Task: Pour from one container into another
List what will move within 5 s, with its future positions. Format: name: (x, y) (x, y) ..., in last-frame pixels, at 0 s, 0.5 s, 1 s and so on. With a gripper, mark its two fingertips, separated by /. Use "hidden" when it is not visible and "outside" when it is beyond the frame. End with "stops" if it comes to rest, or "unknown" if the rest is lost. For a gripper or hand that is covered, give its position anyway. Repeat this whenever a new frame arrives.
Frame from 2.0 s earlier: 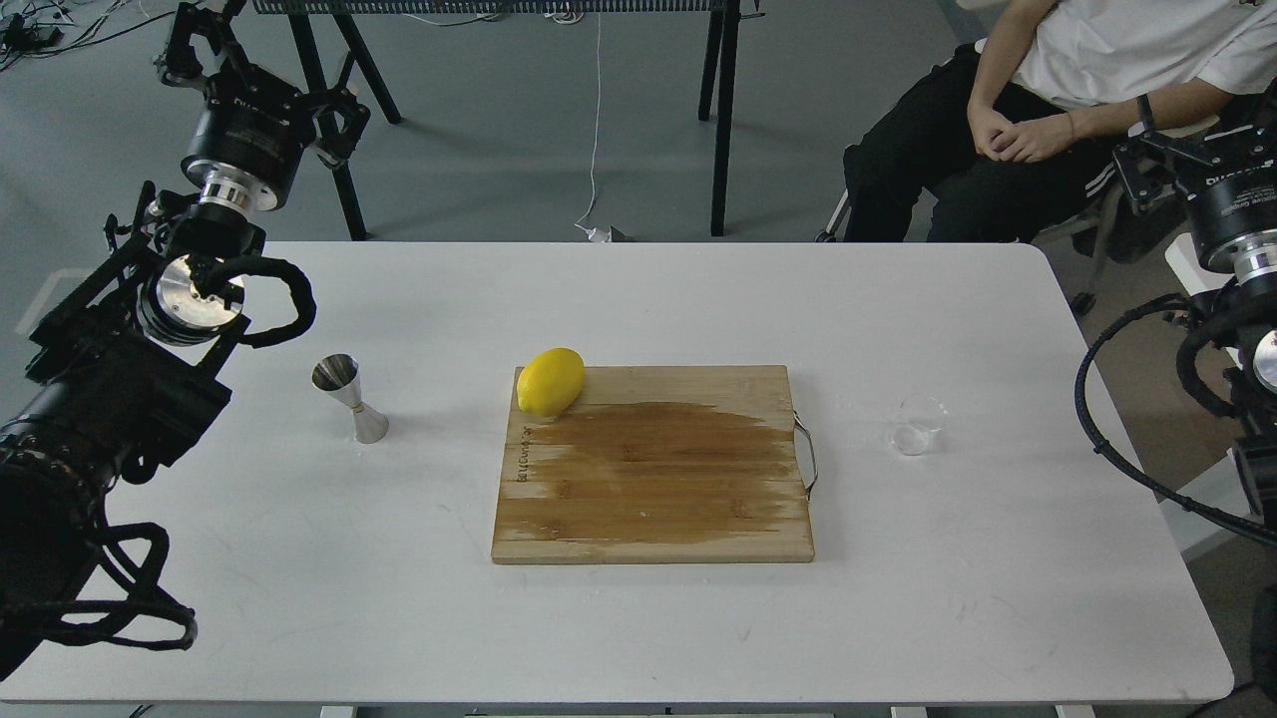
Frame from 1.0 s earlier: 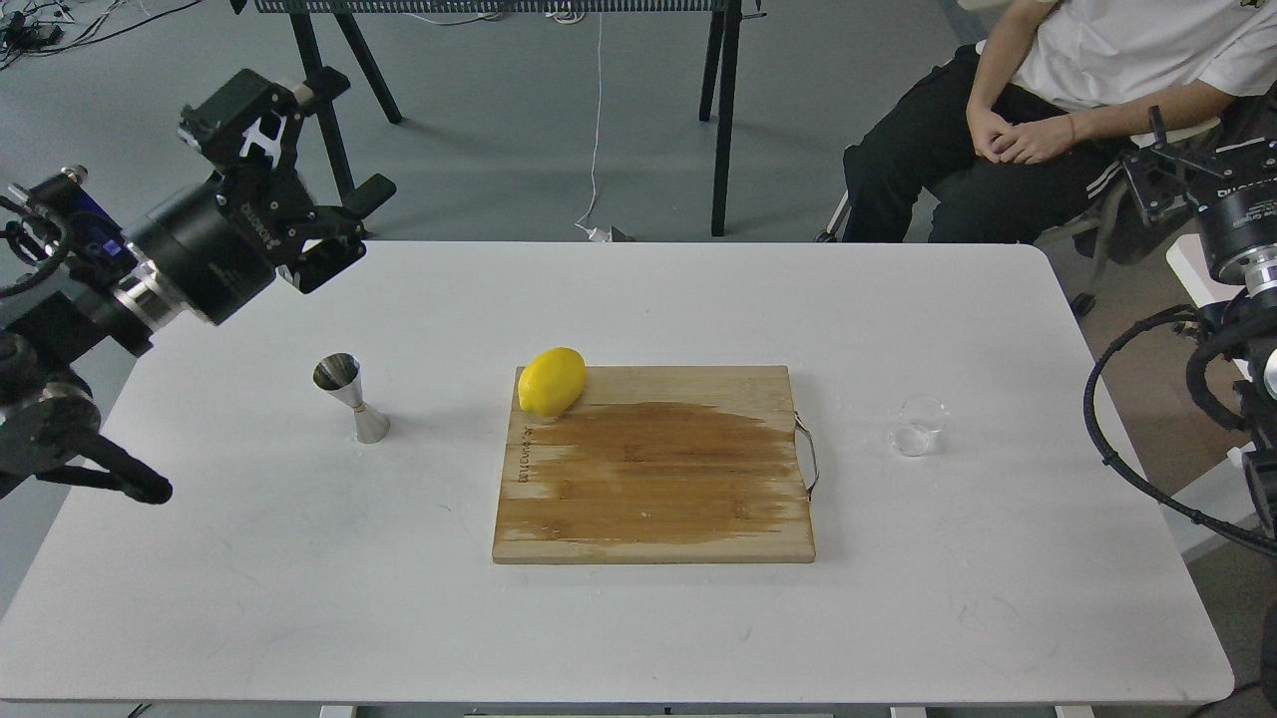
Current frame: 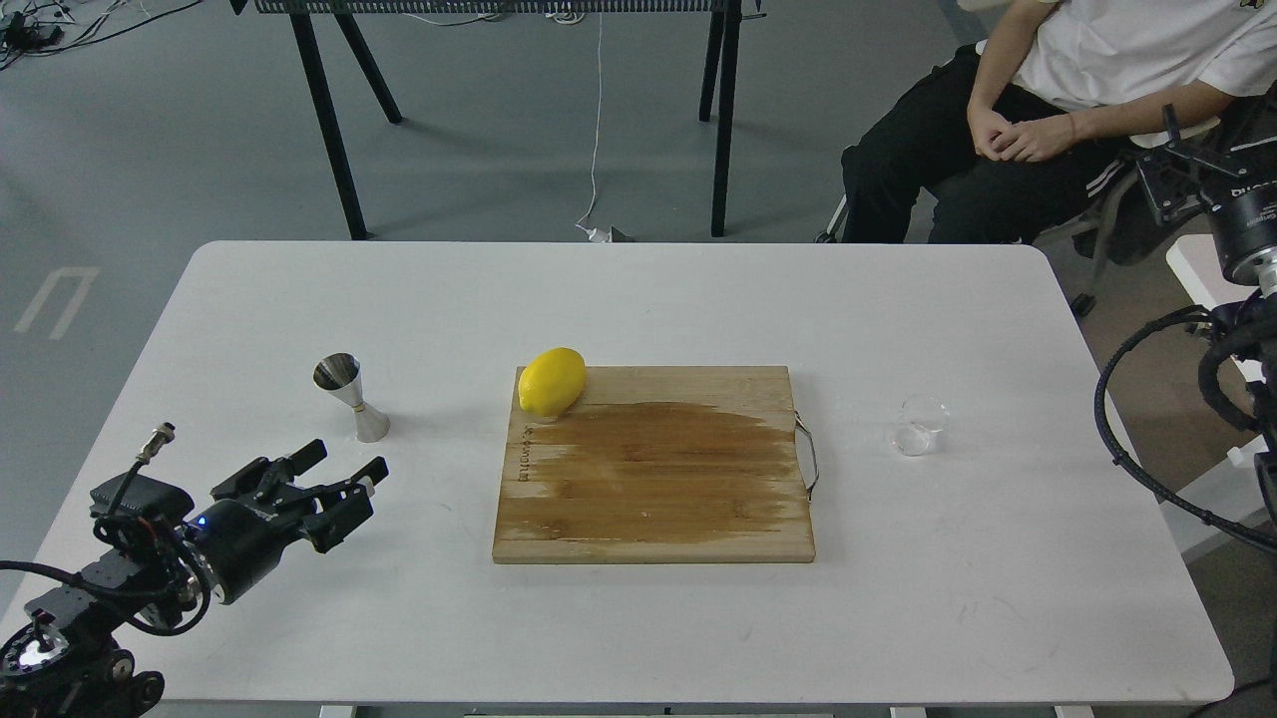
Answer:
steel jigger: (349, 397) (349, 397) (349, 397) (359, 362) (464, 218) (665, 340) (669, 402) (680, 423) stops
robot's left gripper: (389, 468)/(332, 449) (373, 399)/(314, 385) (379, 398)/(355, 393) (376, 365)/(370, 364) (516, 213)/(510, 210) (690, 361)/(686, 356) (685, 413)/(678, 407) (708, 436)/(682, 415) (702, 441)/(661, 407) (685, 452)/(643, 412) (610, 448)/(567, 407)
robot's right gripper: outside/(1177, 106) outside/(1177, 107) outside/(1176, 109) outside/(1176, 112) outside/(1238, 123) outside/(1272, 166) outside/(1274, 169) outside/(1270, 172) outside/(1271, 175) stops

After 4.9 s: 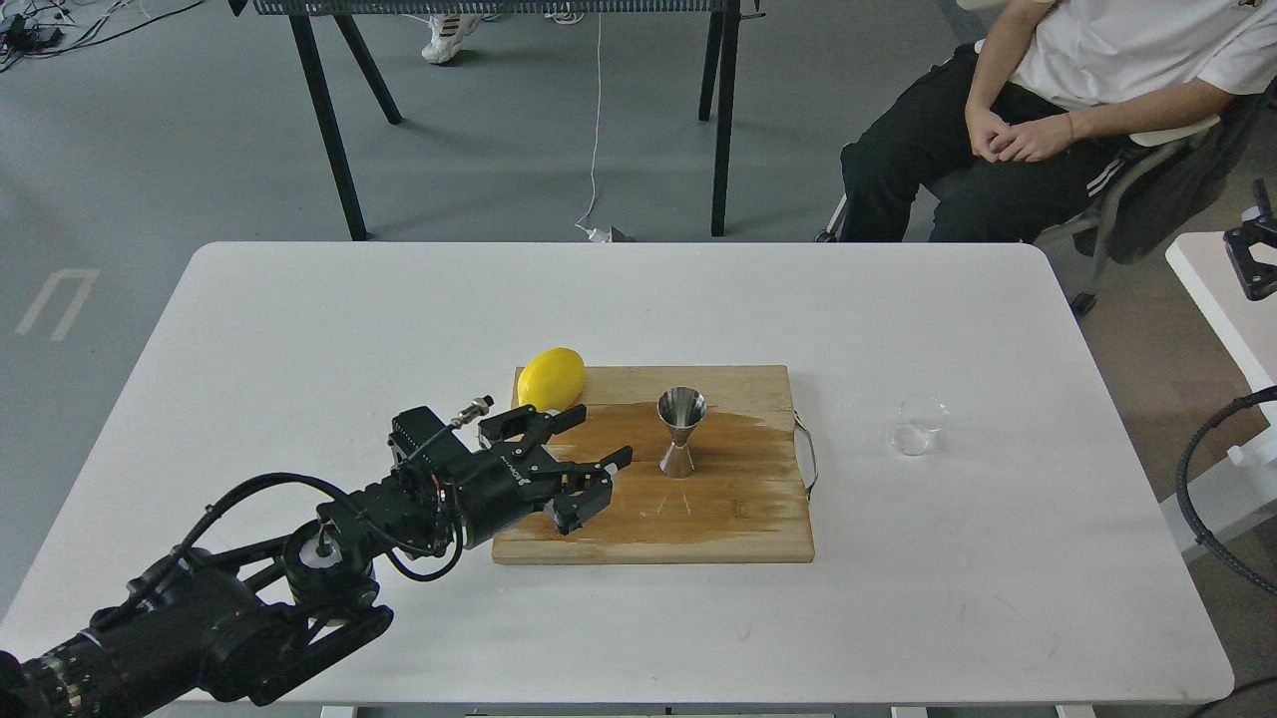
small clear glass cup: (918, 425) (918, 425) (918, 425) (918, 425) (918, 425) (918, 425) (919, 425) (923, 423) (887, 390) (806, 338) (734, 333)
robot's left gripper: (634, 462)/(591, 421) (543, 323)/(496, 298) (405, 105)/(427, 177) (274, 81)/(361, 145) (263, 86)/(352, 147) (249, 81)/(340, 143) (241, 84)/(332, 145) (236, 85)/(327, 146) (232, 79)/(323, 141) (221, 76)/(314, 138) (205, 73)/(299, 136)
robot's right gripper: outside/(1270, 181) outside outside/(1229, 277) (1241, 389)/(1128, 411) (1077, 453)/(990, 469) (977, 437)/(902, 456) (963, 431)/(898, 443) (933, 423)/(898, 429) (898, 403)/(875, 408) (814, 316)/(792, 333) (725, 307)/(712, 332)

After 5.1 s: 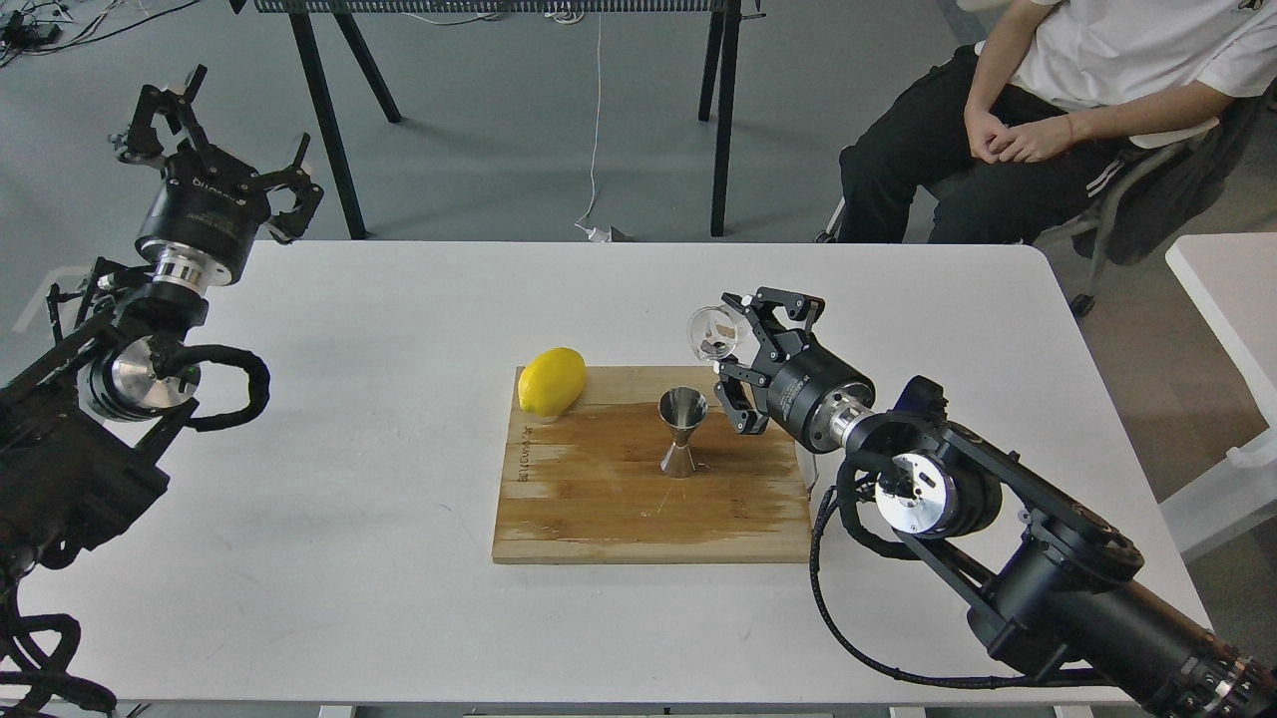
small clear glass cup: (718, 335) (702, 353) (689, 363) (694, 359) (691, 359) (688, 359) (689, 360) (693, 365) (714, 364) (824, 346) (932, 390)
robot's left gripper: (205, 73)/(299, 135) (192, 71)/(287, 134) (185, 69)/(281, 132) (178, 67)/(275, 131) stops
robot's right gripper: (727, 305)/(716, 329) (709, 317)/(703, 342) (692, 323)/(690, 347) (697, 319)/(698, 342) (686, 329)/(691, 350) (686, 328)/(694, 346) (685, 321)/(693, 338) (684, 327)/(694, 340) (697, 327)/(706, 341) (837, 306)/(827, 331) (945, 374)/(921, 390)

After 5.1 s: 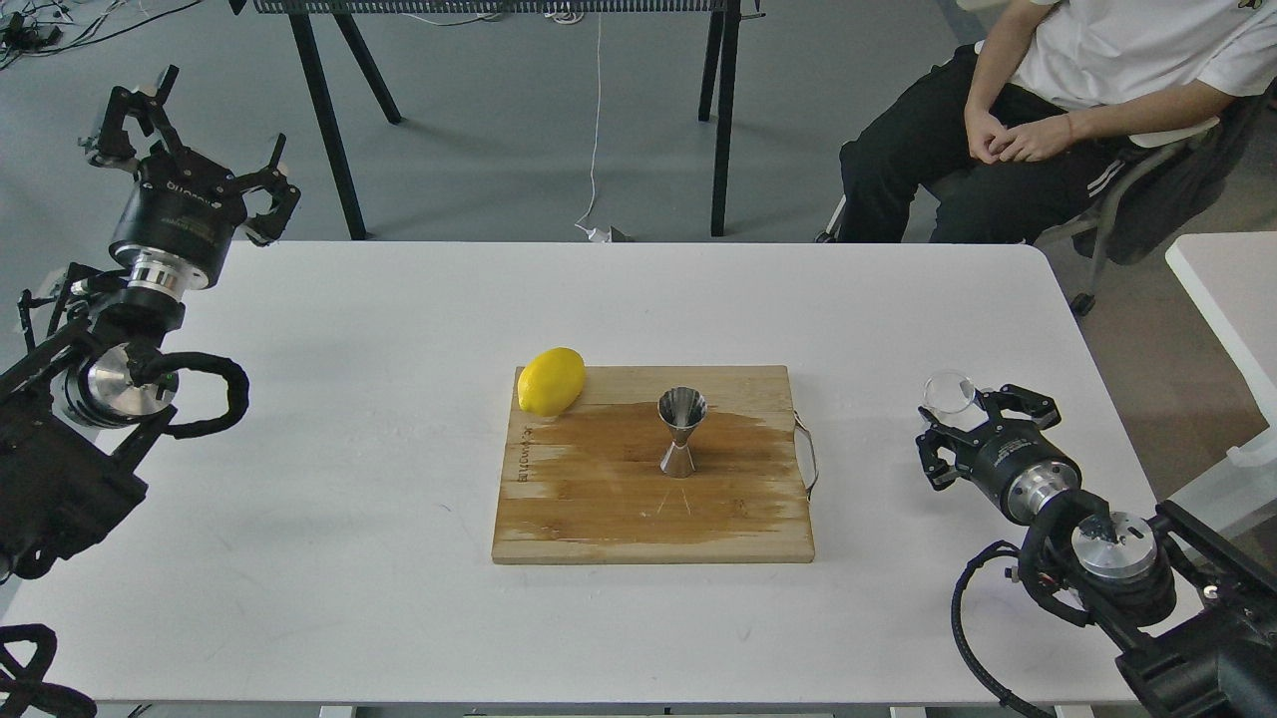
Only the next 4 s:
small clear glass cup: (950, 399) (945, 429) (945, 435) (946, 436) stops
robot's right gripper: (957, 388)/(933, 403) (950, 424)/(918, 435) (966, 435)/(919, 448) (963, 428)/(922, 440) (957, 431)/(933, 438) (985, 429)/(915, 448) (983, 420)/(929, 433) (980, 419)/(923, 433) (993, 419)/(919, 437)

